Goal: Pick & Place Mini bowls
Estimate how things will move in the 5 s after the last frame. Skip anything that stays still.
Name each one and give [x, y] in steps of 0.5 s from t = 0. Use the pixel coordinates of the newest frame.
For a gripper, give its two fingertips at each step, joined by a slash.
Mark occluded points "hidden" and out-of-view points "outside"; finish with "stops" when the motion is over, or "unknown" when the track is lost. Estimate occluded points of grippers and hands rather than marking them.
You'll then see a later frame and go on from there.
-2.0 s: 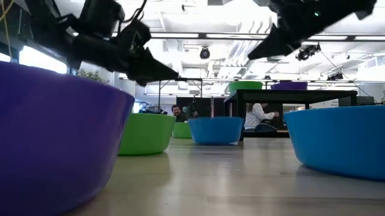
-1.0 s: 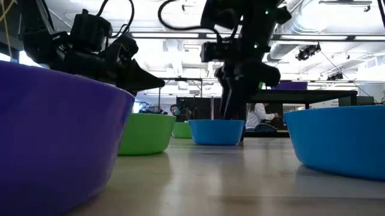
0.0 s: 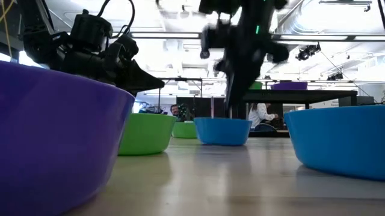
blue mini bowl: [223, 131] [222, 133] [222, 133] [233, 106] [243, 80] [272, 59] [283, 79] [283, 83] stops
robot's right gripper: [231, 105]/[231, 105] [241, 55]/[240, 56] [241, 121]/[236, 119] [239, 134]/[238, 134] [250, 84]/[250, 84] [283, 48]/[283, 48] [286, 80]/[286, 80] [284, 82]/[284, 82] [282, 68]/[282, 68] [263, 46]/[263, 46] [262, 37]/[262, 37]

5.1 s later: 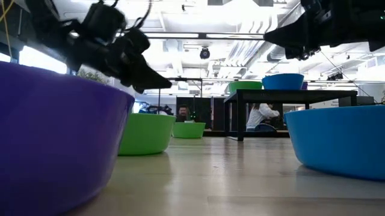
purple mini bowl: hidden hidden hidden hidden hidden hidden [168, 110] [183, 125] [186, 132] stops
robot's left gripper: [172, 85]/[172, 85] [155, 79]/[155, 79] [67, 97]/[65, 96] [14, 111]/outside outside [102, 115]/[102, 115] [164, 120]/[164, 120] [171, 126]/[172, 126] [179, 99]/[179, 98] [173, 80]/[173, 80] [164, 71]/[164, 71]
robot's right gripper: [264, 36]/[264, 36] [269, 32]/[269, 32] [270, 33]/[270, 33] [271, 33]/[271, 33] [271, 32]/[271, 32] [271, 32]/[271, 32] [271, 32]/[271, 32] [269, 36]/[269, 36] [269, 36]/[269, 37] [266, 49]/[266, 49] [245, 52]/[245, 52]

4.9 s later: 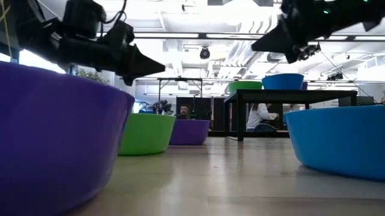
purple mini bowl: [186, 132] [186, 132] [189, 125] [192, 117] [202, 97] [241, 51] [272, 57] [284, 70] [290, 76] [289, 79] [289, 81]
robot's left gripper: [165, 68]/[165, 68] [163, 73]/[163, 73] stops
robot's right gripper: [251, 48]/[251, 48] [220, 82]/[226, 88] [205, 118]/[214, 123] [205, 132]/[208, 133] [216, 105]/[216, 106] [255, 58]/[255, 59] [288, 56]/[288, 56] [298, 68]/[299, 68] [301, 70]/[301, 70] [299, 76]/[299, 76] [297, 77]/[301, 77]

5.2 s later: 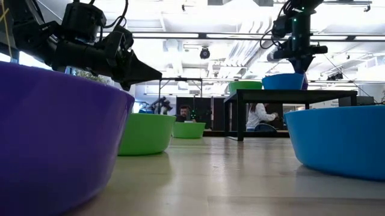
robot's left gripper: [162, 75]/[162, 75] [162, 75]/[162, 75] [162, 75]/[162, 75] [162, 75]/[162, 75] [164, 81]/[164, 80] [169, 84]/[169, 84] [179, 60]/[179, 60] [182, 74]/[182, 74] [181, 78]/[181, 78] stops
robot's right gripper: [300, 77]/[302, 77] [300, 77]/[300, 77] [297, 80]/[302, 80] [286, 66]/[287, 66] [266, 39]/[266, 39] [272, 42]/[272, 42] [310, 74]/[310, 74] [354, 108]/[352, 108] [352, 130]/[352, 126] [346, 138]/[347, 137] [308, 80]/[308, 80]

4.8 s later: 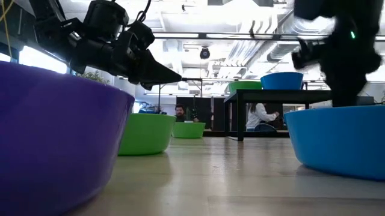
blue mini bowl: hidden hidden [276, 48] [277, 55] [279, 68] [280, 76] stops
robot's left gripper: [181, 78]/[181, 78] [181, 78]/[181, 78] [181, 78]/[181, 78] [180, 80]/[180, 80] [180, 80]/[180, 80] [180, 80]/[180, 80] [180, 81]/[180, 81] [175, 94]/[175, 94] [148, 58]/[148, 58] [105, 77]/[99, 72] [109, 112]/[94, 112]
robot's right gripper: [336, 121]/[336, 121] [277, 20]/[277, 21] [273, 26]/[273, 26] [281, 64]/[281, 64] [278, 69]/[278, 69] [278, 67]/[278, 68] [272, 60]/[272, 60] [254, 32]/[254, 32] [262, 36]/[262, 36] [268, 34]/[268, 34] [269, 34]/[269, 34]

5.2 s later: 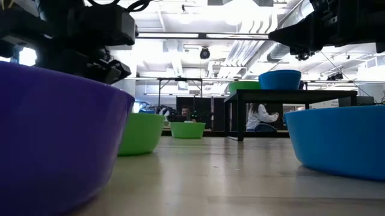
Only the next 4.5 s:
green mini bowl: [122, 134] [119, 134] [119, 134] [123, 134] [173, 113] [232, 110] [234, 133] stops
robot's left gripper: [102, 121]/[87, 121] [114, 108]/[107, 105] [126, 107]/[124, 102] [109, 136]/[108, 135] [167, 116]/[167, 116] [218, 119]/[219, 118] [215, 127]/[218, 126] [209, 94]/[210, 93] [176, 80]/[176, 80] [169, 82]/[169, 82]
robot's right gripper: [269, 35]/[269, 35] [269, 35]/[269, 35] [269, 35]/[269, 35] [269, 35]/[269, 35] [269, 35]/[269, 35] [268, 36]/[268, 36] [268, 37]/[268, 37] [265, 39]/[265, 39] [251, 58]/[251, 59] [255, 110]/[249, 108]

